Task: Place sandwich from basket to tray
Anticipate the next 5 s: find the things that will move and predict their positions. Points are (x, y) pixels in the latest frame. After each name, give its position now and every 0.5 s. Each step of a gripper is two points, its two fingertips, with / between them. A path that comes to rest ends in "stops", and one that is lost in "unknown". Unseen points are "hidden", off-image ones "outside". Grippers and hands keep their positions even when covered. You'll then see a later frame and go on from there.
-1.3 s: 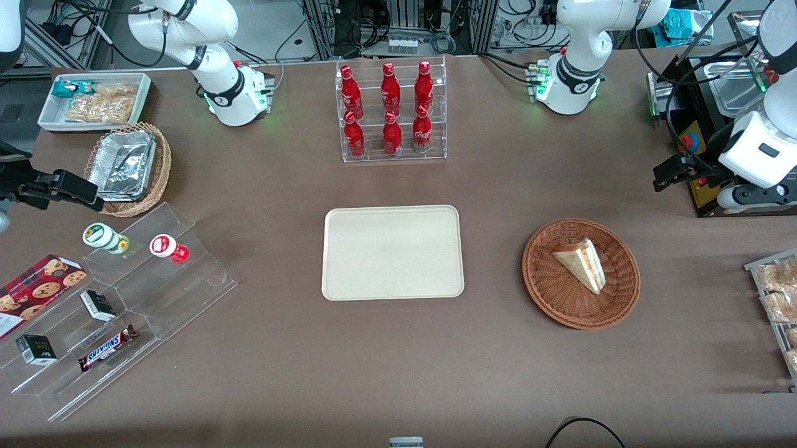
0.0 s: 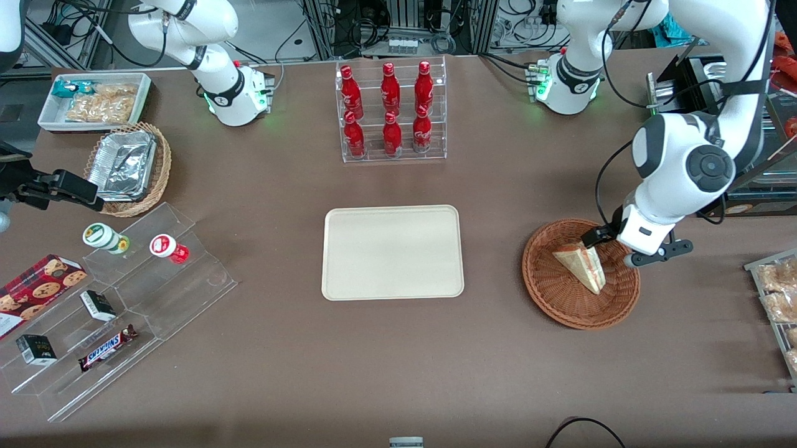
triangular sandwich: (582, 264) (582, 264) (582, 264) (576, 263) (533, 261) (472, 258) (424, 253) (404, 250) (399, 251) stops
gripper: (588, 245)/(622, 235) (586, 258)/(606, 234) (577, 265)/(592, 245) (580, 260)/(584, 254) (547, 252)/(553, 250) (465, 245)/(470, 244) (417, 239)/(423, 238) (400, 238)/(405, 237) (394, 241)/(402, 240) (379, 239)/(412, 233) (432, 253)/(468, 240)

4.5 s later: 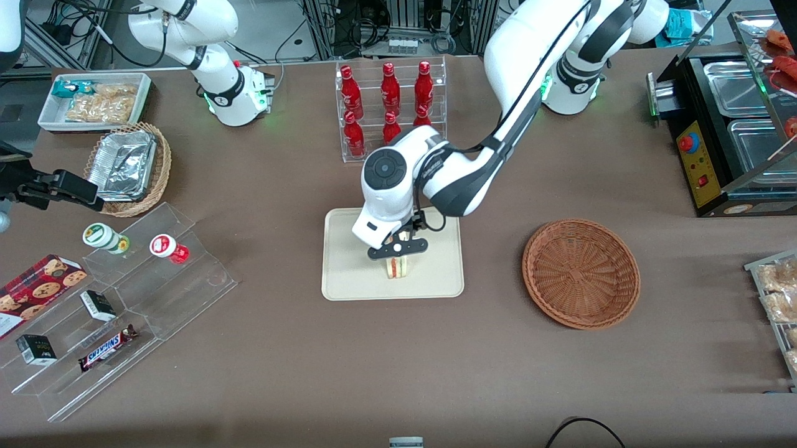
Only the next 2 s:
gripper: (379, 239)/(411, 233) (429, 252)/(465, 239) (499, 240)/(538, 231) (565, 206)/(608, 200) (631, 174)/(678, 173)

